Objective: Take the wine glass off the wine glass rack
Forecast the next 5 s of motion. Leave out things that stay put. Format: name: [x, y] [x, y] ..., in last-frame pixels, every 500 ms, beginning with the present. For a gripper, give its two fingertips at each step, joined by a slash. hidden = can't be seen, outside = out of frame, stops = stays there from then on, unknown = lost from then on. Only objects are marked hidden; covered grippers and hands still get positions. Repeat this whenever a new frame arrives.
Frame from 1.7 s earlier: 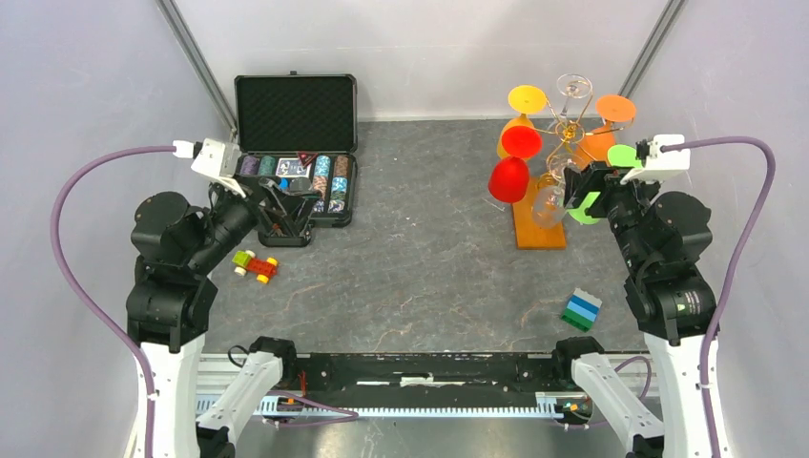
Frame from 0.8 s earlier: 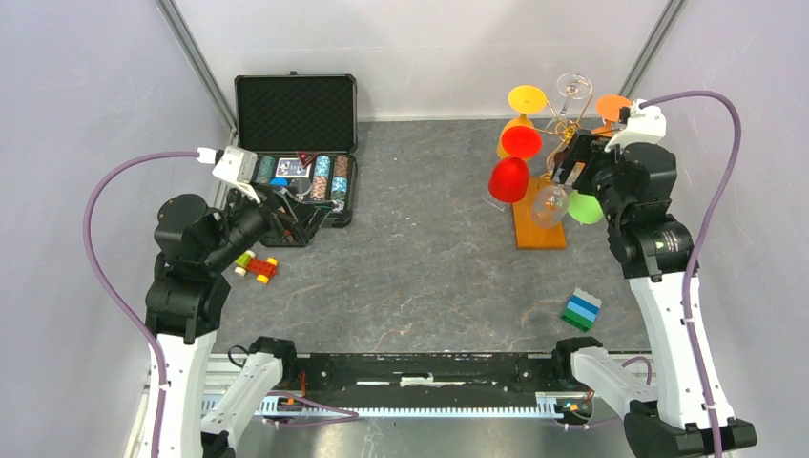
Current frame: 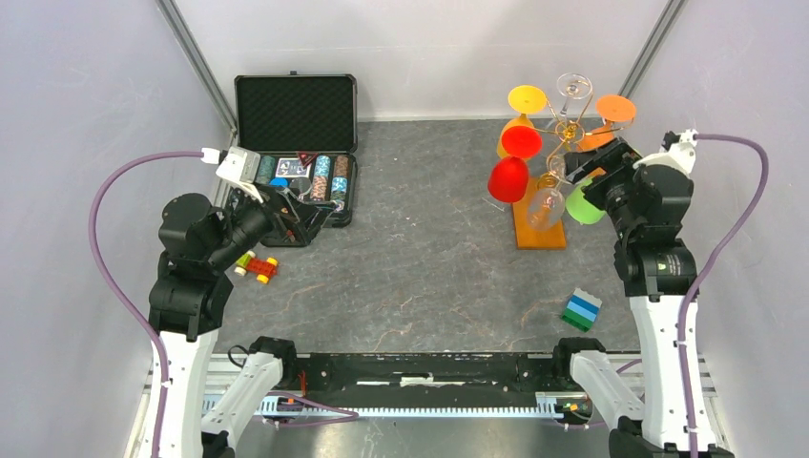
clear wine glass: [549, 197] [550, 196] [554, 192] [556, 190] [559, 187] [553, 183] [558, 181] [569, 185] [574, 194] [538, 211] [518, 211]
robot's left gripper: [301, 190]/[334, 202] [302, 191]/[334, 203] [302, 192]/[335, 204] [303, 192]/[335, 204] [303, 192]/[335, 204] [303, 192]/[335, 204] [303, 192]/[335, 203] [308, 190]/[339, 203] [321, 189]/[347, 204] [369, 201]/[383, 222] [473, 216]/[480, 253]
robot's right gripper: [569, 154]/[594, 174] [572, 163]/[582, 178] [579, 169]/[580, 171] [582, 169]/[582, 169] [573, 168]/[573, 168] [570, 157]/[570, 157] [575, 152]/[575, 152] [597, 155]/[597, 155] [593, 175]/[593, 175] [554, 195]/[554, 195] [536, 196]/[536, 196]

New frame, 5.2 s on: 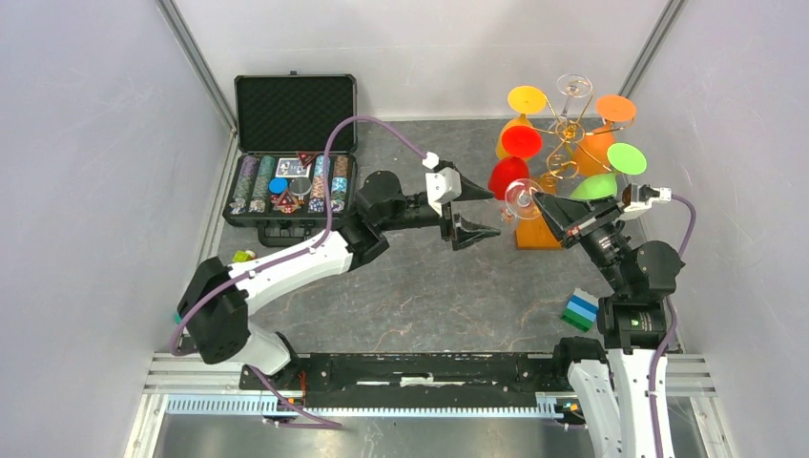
clear wine glass: [517, 204] [517, 203] [516, 203] [481, 176] [450, 154] [416, 132] [398, 129] [394, 134] [397, 138] [405, 141] [402, 159]
robot's left gripper: [495, 197]/[500, 231] [522, 202]/[524, 221] [527, 210]/[527, 211] [496, 164]/[497, 164] [442, 113]/[443, 113] [394, 88]/[394, 87] [381, 97]/[381, 97] [383, 104]/[383, 103] [377, 115]/[377, 109] [365, 138]/[373, 132] [348, 170]/[370, 167]
robot's right gripper: [534, 193]/[534, 193] [534, 190]/[534, 190] [533, 188]/[529, 196] [532, 191]/[533, 197] [520, 198]/[512, 194] [474, 174]/[471, 169] [429, 164]/[432, 163] [420, 155]/[421, 155] [417, 157]/[417, 157] [419, 155]/[419, 155] [409, 174]/[409, 174]

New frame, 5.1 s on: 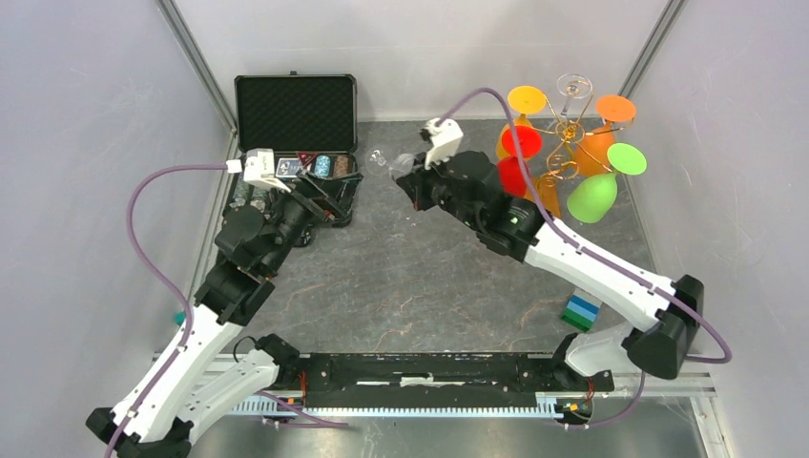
clear wine glass: [399, 166] [387, 190] [380, 195] [373, 200] stops
robot's left gripper: [332, 176]/[359, 173] [308, 204]/[345, 201] [290, 220]/[328, 214] [287, 222]/[326, 216] [289, 222]/[327, 216] [289, 222]/[328, 217] [301, 222]/[337, 219] [314, 218]/[351, 221] [320, 219]/[356, 223] stops
robot's right gripper: [403, 177]/[403, 177] [397, 196]/[397, 196] [383, 214]/[383, 214] [374, 213]/[374, 213] [368, 203]/[375, 197] [358, 191]/[367, 182] [360, 176]/[376, 163] [471, 136]/[508, 122] [480, 160]/[507, 137] [489, 170]/[502, 148] [502, 162]/[515, 140]

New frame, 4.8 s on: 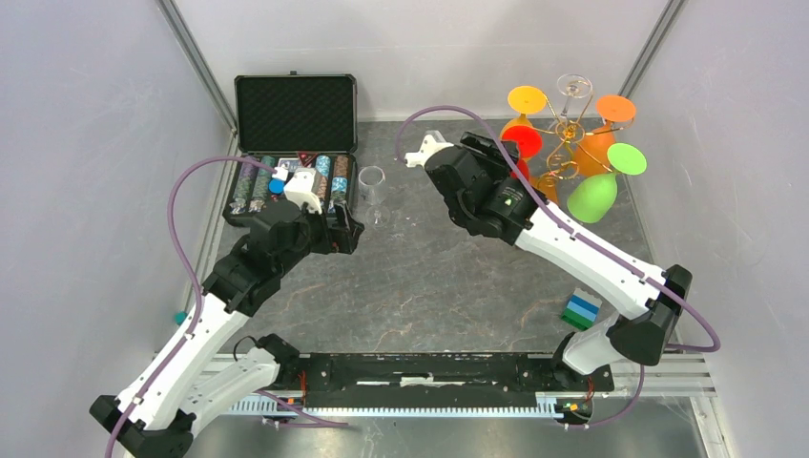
red wine glass: [512, 168] [512, 168] [515, 166] [518, 156] [513, 148] [524, 143] [507, 162] [488, 182] [430, 163] [398, 172] [386, 176]
robot's left gripper: [325, 221]/[361, 225] [326, 221]/[362, 225] [327, 221]/[363, 225] [329, 221]/[365, 225] [329, 221]/[365, 225] [329, 221]/[365, 225] [333, 220]/[368, 225] [342, 219]/[375, 223] [351, 206]/[377, 212] [360, 188]/[380, 195] [373, 187]/[379, 189]
robot's right gripper: [500, 165]/[512, 143] [513, 155]/[523, 141] [518, 145]/[518, 145] [523, 134]/[523, 134] [519, 125]/[519, 125] [531, 119]/[531, 119] [541, 133]/[541, 133] [521, 150]/[521, 150] [484, 139]/[484, 139] [442, 157]/[442, 157] [433, 162]/[433, 162]

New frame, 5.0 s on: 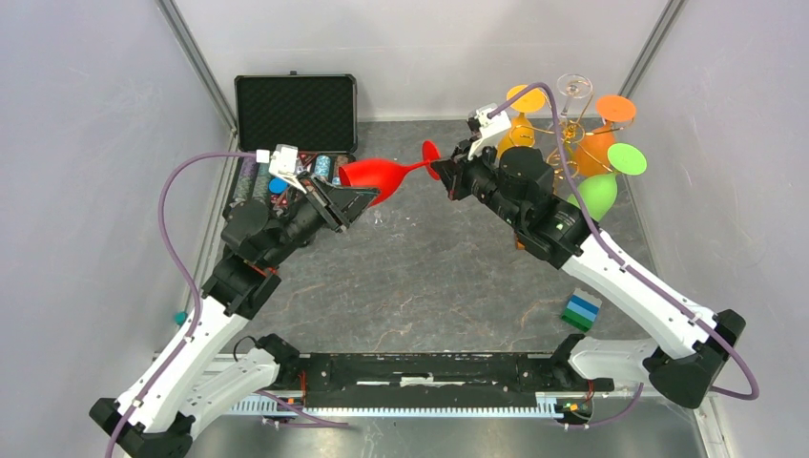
red wine glass: [386, 176] [378, 186] [370, 223] [361, 242] [412, 212] [417, 206] stops
robot's left gripper: [374, 187]/[378, 188] [376, 190]/[376, 190] [369, 224]/[369, 224] [378, 238]/[378, 238] [430, 207]/[430, 207] [433, 200]/[434, 200] [427, 184]/[444, 190] [380, 162]/[418, 172] [334, 181]/[373, 187] [338, 187]/[375, 192] [339, 187]/[376, 193]
robot's right gripper: [433, 162]/[433, 162] [425, 168]/[440, 162] [442, 164]/[469, 154] [464, 163]/[494, 154] [506, 159]/[541, 153] [517, 163]/[554, 157] [517, 151]/[555, 144] [507, 120]/[544, 103] [497, 115]/[522, 89] [507, 109]/[525, 89] [507, 108]/[515, 96]

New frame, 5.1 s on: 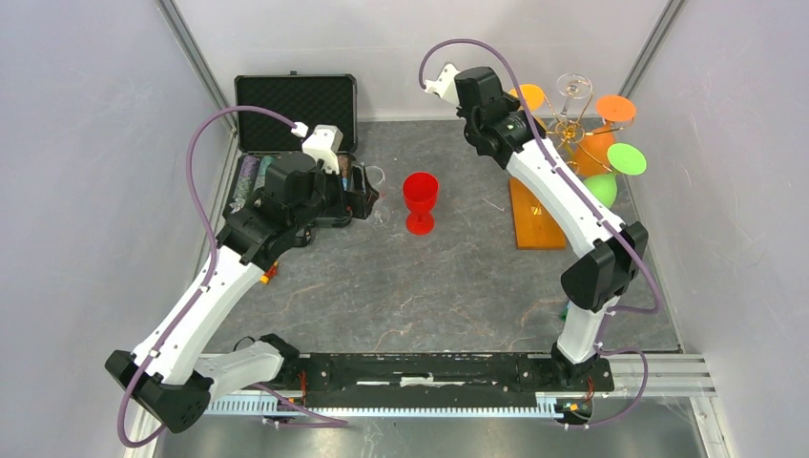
yellow wine glass: [514, 126] [509, 130] [521, 120] [526, 105] [531, 106] [524, 119] [498, 132] [467, 134] [425, 135] [402, 180] [401, 175]
robot's left gripper: [339, 187]/[376, 193] [340, 188]/[377, 194] [341, 187]/[377, 193] [341, 189]/[377, 195] [343, 190]/[379, 196] [345, 189]/[381, 195] [347, 189]/[382, 196] [349, 188]/[384, 194] [346, 180]/[376, 183] [367, 184]/[388, 183] [358, 188]/[380, 184]
robot's right gripper: [508, 106]/[513, 98] [514, 93]/[514, 93] [524, 85]/[524, 85] [525, 72]/[525, 72] [531, 71]/[531, 71] [527, 91]/[527, 91] [505, 101]/[505, 101] [481, 96]/[481, 96] [465, 97]/[465, 97] [440, 150]/[440, 150] [449, 145]/[449, 145]

